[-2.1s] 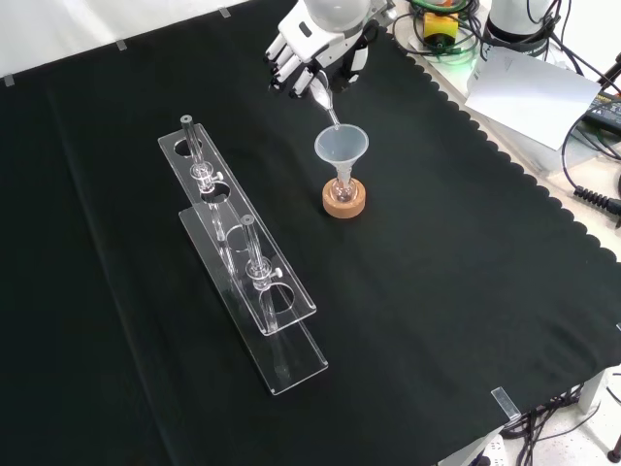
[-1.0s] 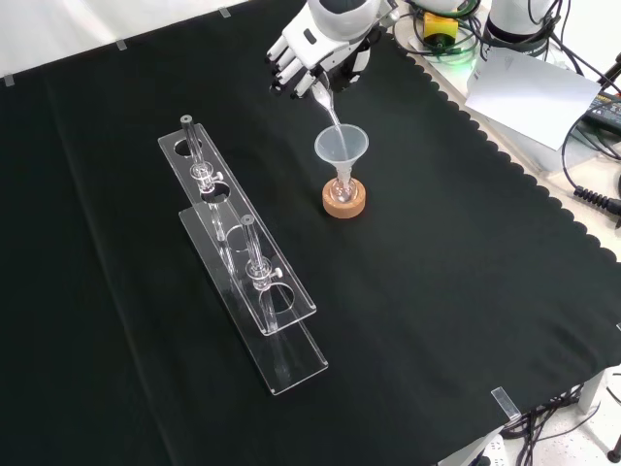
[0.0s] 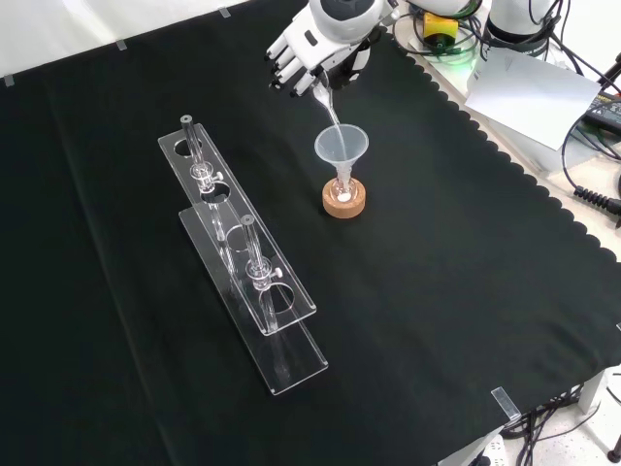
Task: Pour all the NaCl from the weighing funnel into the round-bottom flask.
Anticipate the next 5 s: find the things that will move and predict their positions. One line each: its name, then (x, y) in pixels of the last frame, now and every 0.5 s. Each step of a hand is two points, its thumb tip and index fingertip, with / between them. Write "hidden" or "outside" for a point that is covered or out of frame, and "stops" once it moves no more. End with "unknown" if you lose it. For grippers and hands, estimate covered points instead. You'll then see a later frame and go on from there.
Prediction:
glass weighing funnel: (324, 97) (324, 97) (323, 91) (320, 81) (322, 94) (324, 100) (326, 102) stops
white five-fingered robot hand: (343, 85)/(298, 96) (342, 84)/(297, 96) (339, 78)/(295, 89) (338, 67)/(293, 76) (340, 81)/(294, 92) (342, 85)/(297, 99) (344, 85)/(299, 104) stops

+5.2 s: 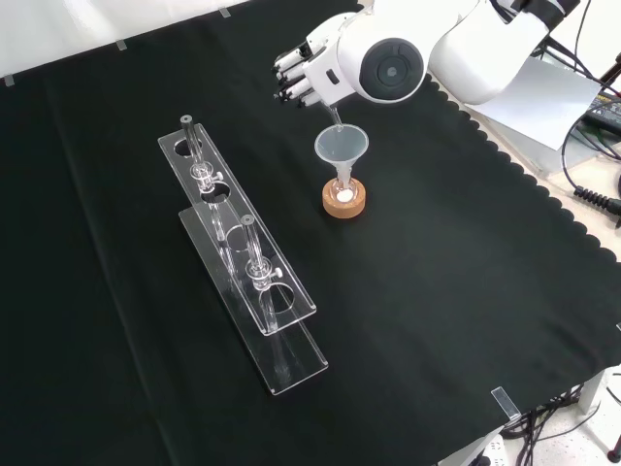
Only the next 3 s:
glass weighing funnel: (328, 101) (329, 100) (329, 99) (328, 98) (325, 98) (318, 95) (312, 91)
white five-fingered robot hand: (344, 84)/(303, 105) (345, 82)/(303, 104) (345, 81)/(303, 102) (345, 82)/(301, 100) (342, 84)/(297, 98) (336, 85)/(291, 93) (332, 84)/(287, 88)

